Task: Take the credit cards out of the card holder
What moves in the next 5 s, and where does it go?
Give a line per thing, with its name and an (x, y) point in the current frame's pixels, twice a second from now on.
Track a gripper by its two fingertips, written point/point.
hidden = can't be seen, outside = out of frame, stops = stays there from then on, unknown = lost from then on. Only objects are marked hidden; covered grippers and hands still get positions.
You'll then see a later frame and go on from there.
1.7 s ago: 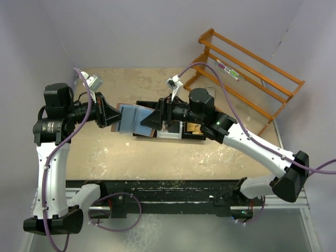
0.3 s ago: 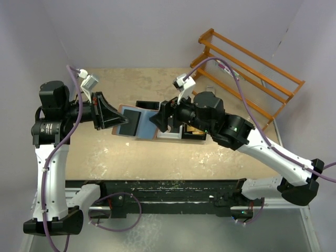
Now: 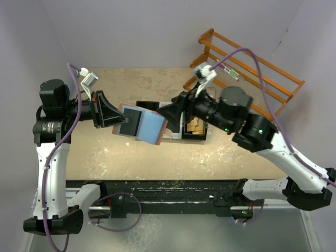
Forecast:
brown card holder with blue sleeves: (140, 124) (137, 120) (136, 119) (136, 118) (137, 117) (138, 117) (138, 119) (138, 120) (137, 118) (136, 119) (135, 121)
robot's right gripper: (158, 108)/(171, 99) (149, 102)/(154, 96) (135, 118)/(140, 116) (135, 118)/(140, 116) (133, 117)/(137, 115) (136, 116)/(136, 115) (140, 118)/(140, 118) (141, 119)/(141, 119) (137, 117)/(138, 116) stops

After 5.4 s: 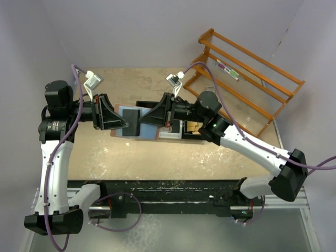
black credit card: (131, 123) (133, 123) (140, 121) (152, 117) (171, 111) (176, 117) (173, 121) (172, 123) stops
robot's right gripper: (139, 119)/(139, 119) (141, 120)/(142, 120) (139, 119)/(139, 118) (148, 119)/(148, 119) (178, 109)/(178, 109) (179, 114)/(179, 114) (170, 118)/(171, 118) (171, 115)/(176, 116) (171, 104)/(181, 100) (156, 117)/(159, 108) (146, 118)/(146, 117)

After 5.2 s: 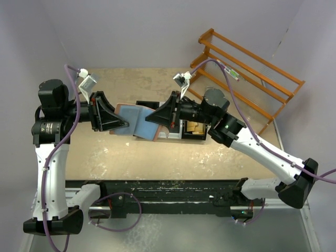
brown card holder with blue sleeves: (136, 121) (143, 122) (146, 122) (144, 123) (144, 123) (144, 123) (143, 122) (142, 123) (140, 125) (139, 126) (139, 127)
robot's right gripper: (146, 117)/(147, 117) (152, 116)/(152, 116) (153, 117)/(154, 116) (151, 118)/(151, 117) (151, 118)/(151, 117) (151, 116)/(151, 115) (151, 116)/(151, 116) (150, 119)/(150, 119) (149, 123)/(150, 122) (155, 127)/(159, 117) (154, 131)/(153, 118)

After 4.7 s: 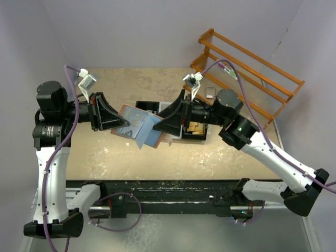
brown card holder with blue sleeves: (139, 126) (139, 128) (139, 125) (140, 125) (141, 126) (141, 126) (141, 121) (140, 116) stops
silver credit card: (132, 124) (132, 125) (133, 123) (134, 123) (132, 125) (133, 125) (132, 120) (132, 116) stops
robot's left gripper: (129, 121)/(129, 122) (129, 121)/(129, 122) (129, 119)/(129, 120) (130, 117)/(130, 121) (132, 121)/(132, 123) (132, 124)/(132, 124) (131, 119)/(131, 119) (131, 114)/(131, 115) stops
robot's right gripper: (153, 126)/(157, 116) (158, 135)/(155, 120) (146, 123)/(152, 115) (152, 122)/(152, 122) (150, 123)/(150, 123) (149, 124)/(151, 123) (163, 104)/(171, 99) (143, 115)/(149, 111) (139, 117)/(143, 115) (138, 117)/(139, 116) (140, 118)/(140, 118)

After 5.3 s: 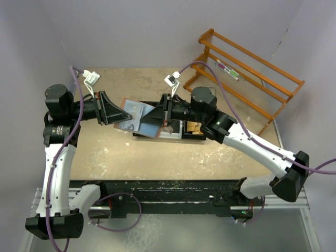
brown card holder with blue sleeves: (139, 118) (138, 121) (137, 117) (137, 117) (137, 120) (137, 121) (136, 120) (135, 117) (134, 114) stops
silver credit card: (132, 118) (133, 119) (132, 116) (131, 115) (130, 118) (132, 121) (139, 121) (146, 119) (154, 118) (158, 117) hidden
robot's left gripper: (131, 115)/(132, 115) (131, 115)/(132, 115) (131, 112)/(131, 112) (130, 111)/(131, 111) (132, 118)/(132, 118) (133, 119)/(132, 119) (132, 119)/(132, 119) (132, 117)/(132, 117) (132, 115)/(132, 115) (127, 104)/(127, 105) (128, 114)/(128, 114)
robot's right gripper: (141, 119)/(141, 119) (141, 120)/(141, 120) (139, 117)/(140, 117) (136, 117)/(137, 117) (135, 121)/(135, 121) (138, 122)/(138, 122) (140, 123)/(141, 123) (135, 120)/(136, 120) (148, 122)/(148, 122) (168, 112)/(168, 112) (152, 111)/(152, 111)

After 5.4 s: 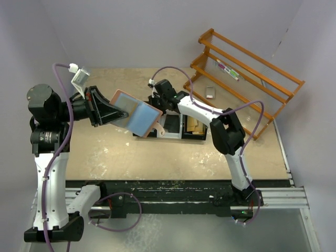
brown card holder with blue sleeves: (135, 113) (135, 114) (135, 114) (135, 114) (135, 115) (137, 119) (141, 123) (142, 123) (143, 124) (142, 122) (141, 121)
robot's left gripper: (128, 111)/(128, 112) (127, 111)/(127, 112) (127, 111)/(127, 112) (128, 111)/(128, 112) (128, 112)/(128, 112) (130, 113)/(129, 116) (129, 117)/(129, 121) (129, 120)/(129, 123) (129, 122)/(129, 125) (129, 121)/(129, 123) (129, 119)/(130, 122)
robot's right gripper: (148, 117)/(148, 117) (150, 119)/(152, 119) (148, 105)/(160, 103) (163, 102)/(167, 94) (143, 120)/(146, 115) (145, 117)/(146, 117) (149, 119)/(149, 119) (150, 119)/(150, 119) (150, 119)/(150, 119) (150, 119)/(150, 119) (148, 117)/(149, 116)

